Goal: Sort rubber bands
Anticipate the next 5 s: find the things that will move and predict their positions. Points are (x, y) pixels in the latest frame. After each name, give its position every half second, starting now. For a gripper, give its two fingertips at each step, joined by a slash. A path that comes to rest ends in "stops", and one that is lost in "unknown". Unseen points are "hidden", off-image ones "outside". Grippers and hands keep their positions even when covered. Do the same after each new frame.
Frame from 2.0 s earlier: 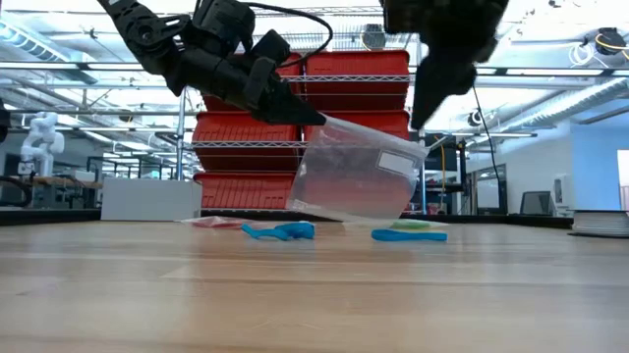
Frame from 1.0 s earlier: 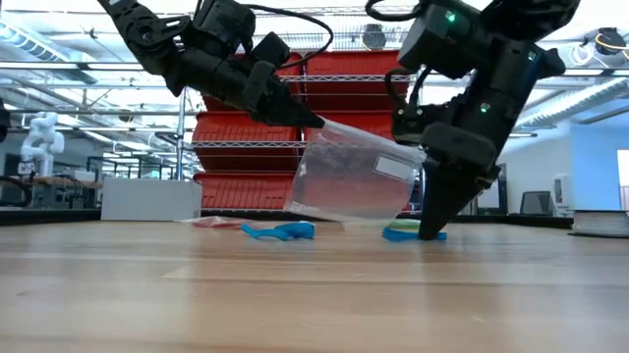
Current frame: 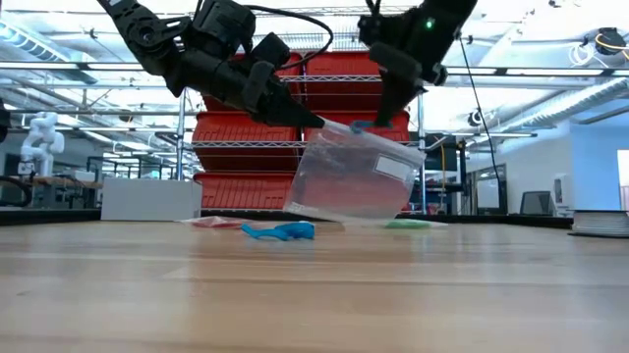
clear zip bag: (354, 172) (351, 174) (355, 171) (353, 159) (347, 158) (346, 161) (345, 164) (344, 165) (346, 169) (349, 172) (354, 165)
blue rubber band: (369, 126) (370, 134) (358, 163) (359, 168) hidden hidden (345, 190) (346, 193) (348, 198) (350, 202) (355, 198)
blue rubber band: (299, 229) (299, 229) (299, 229) (299, 229) (299, 229) (306, 229) (319, 177) (347, 119) (360, 100) (357, 88) (356, 68)
robot's left gripper: (322, 125)/(322, 125) (322, 124)/(322, 124) (322, 124)/(322, 124) (314, 105)/(314, 105) (306, 109)/(306, 109) (306, 112)/(306, 112) (305, 113)/(305, 113) (304, 117)/(304, 117) (303, 122)/(303, 122) (305, 119)/(305, 119) (304, 114)/(304, 114)
robot's right gripper: (378, 123)/(378, 123) (378, 143)/(378, 143) (363, 118)/(371, 123) (390, 93)/(395, 100) (333, 149)/(337, 159) (309, 222)/(309, 221) (332, 206)/(332, 206) (349, 108)/(349, 109) (362, 110)/(362, 110) (365, 113)/(365, 113) (355, 54)/(355, 55)

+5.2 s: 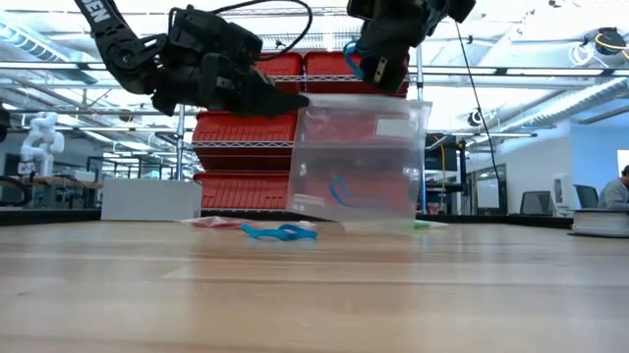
clear zip bag: (358, 161) (359, 157) (360, 156) (360, 158) (347, 176) stops
blue rubber band: (358, 195) (358, 192) (358, 192) (358, 193) (349, 204) stops
blue rubber band: (356, 60) (361, 57) (364, 62) (366, 73) (423, 135) (453, 215) (451, 217) (448, 220) (430, 195) (365, 89) (359, 100)
robot's left gripper: (306, 104)/(306, 104) (306, 91)/(306, 91) (306, 91)/(306, 91) (306, 93)/(306, 93) (309, 122)/(309, 122) (307, 127)/(307, 127) (307, 127)/(307, 127) (307, 127)/(307, 127) (306, 130)/(306, 130) (303, 119)/(303, 119) (306, 120)/(306, 120)
robot's right gripper: (358, 47)/(358, 48) (368, 43)/(367, 44) (367, 53)/(366, 53) (371, 69)/(371, 70) (432, 136)/(432, 137) (454, 215)/(454, 215) (455, 210)/(452, 211) (456, 225)/(441, 219) (449, 200)/(448, 200) (374, 86)/(374, 86) (368, 101)/(368, 101)

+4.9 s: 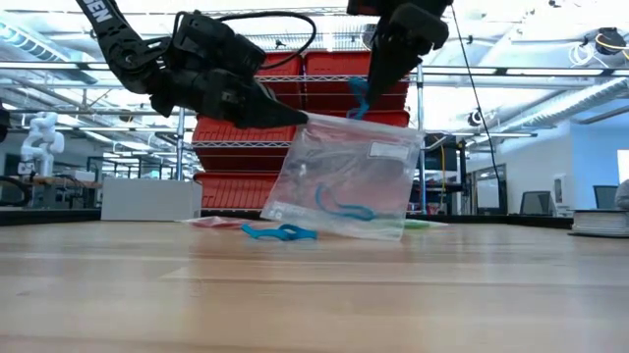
blue rubber band: (359, 99) (359, 103) (360, 108) (359, 110) (358, 115) (357, 123) (357, 129) (357, 133) (356, 142) stops
robot's right gripper: (368, 100)/(368, 100) (369, 108)/(369, 108) (370, 114)/(370, 114) (370, 113)/(370, 113) (368, 119)/(368, 119) (363, 123)/(363, 123) (361, 138)/(361, 139) (364, 125)/(364, 129) (370, 83)/(369, 89) (443, 119)/(443, 123) (415, 137)/(419, 147)

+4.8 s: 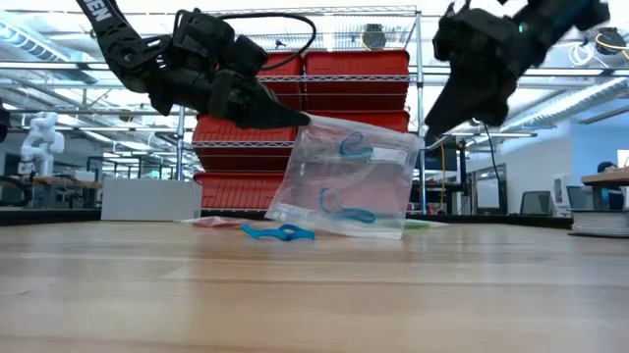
clear zip bag: (346, 176) (347, 175) (345, 175) (359, 152) (353, 166) (330, 165) (312, 158) (303, 154) stops
blue rubber band: (347, 208) (351, 208) (348, 206) (363, 185) (349, 205) (327, 204) (312, 194) (304, 188) stops
blue rubber band: (355, 147) (356, 145) (357, 141) (349, 165) (339, 192) (322, 193) (306, 183) (297, 177) stops
blue rubber band: (294, 232) (294, 232) (294, 232) (294, 232) (294, 232) (294, 232) (296, 232) (311, 232) (332, 232) (334, 230) (337, 228)
robot's left gripper: (308, 122)/(308, 122) (307, 118)/(307, 118) (307, 115)/(307, 115) (308, 110)/(308, 110) (308, 113)/(308, 113) (297, 122)/(297, 122) (267, 102)/(267, 102) stops
robot's right gripper: (430, 124)/(433, 132) (412, 139)/(418, 151) (412, 138)/(417, 149) (389, 103)/(389, 104) (409, 111)/(411, 118) (367, 128)/(371, 144) (304, 223)/(316, 226) (342, 221)/(342, 221) (425, 172)/(424, 172) (354, 214)/(362, 216) (350, 239)/(354, 237)

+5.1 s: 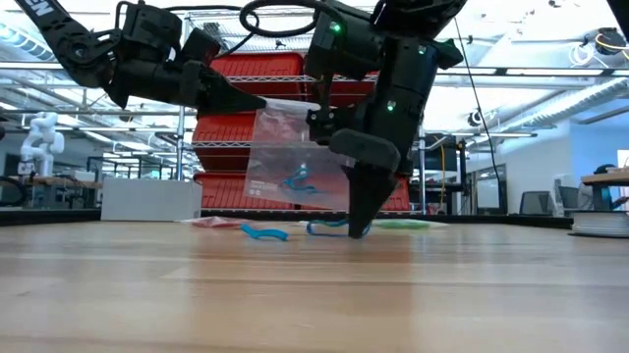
blue rubber band: (338, 227) (352, 120) (352, 72) (345, 77) (337, 71) (331, 76) (324, 83) (321, 85) (321, 87) (320, 97) (313, 139)
robot's left gripper: (265, 104)/(265, 104) (263, 99)/(263, 99) (264, 97)/(264, 97) (266, 92)/(266, 92) (267, 89)/(267, 89) (269, 91)/(269, 91) (270, 88)/(270, 88) (270, 93)/(270, 93) stops
robot's right gripper: (354, 236)/(355, 235) (349, 118)/(349, 118) (338, 64)/(338, 64) (339, 88)/(339, 88) (330, 69)/(330, 69) (327, 80)/(327, 80) (317, 83)/(317, 83) (313, 83)/(313, 83) (316, 88)/(316, 88) (315, 88)/(315, 88) (314, 113)/(314, 113)

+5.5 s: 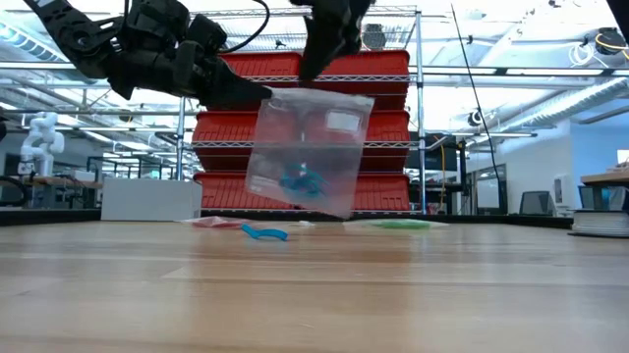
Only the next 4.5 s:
blue rubber band: (264, 232) (264, 232) (264, 232) (264, 232) (272, 229) (297, 162) (319, 86) (326, 98) (315, 106) (318, 145)
robot's right gripper: (302, 85)/(306, 87) (308, 94)/(315, 100) (281, 181)/(295, 188) (267, 221)/(286, 229) (270, 237)/(277, 239) (307, 166)/(307, 166) (322, 73)/(322, 73) (331, 87)/(331, 87) (316, 96)/(316, 96) (311, 102)/(311, 100)

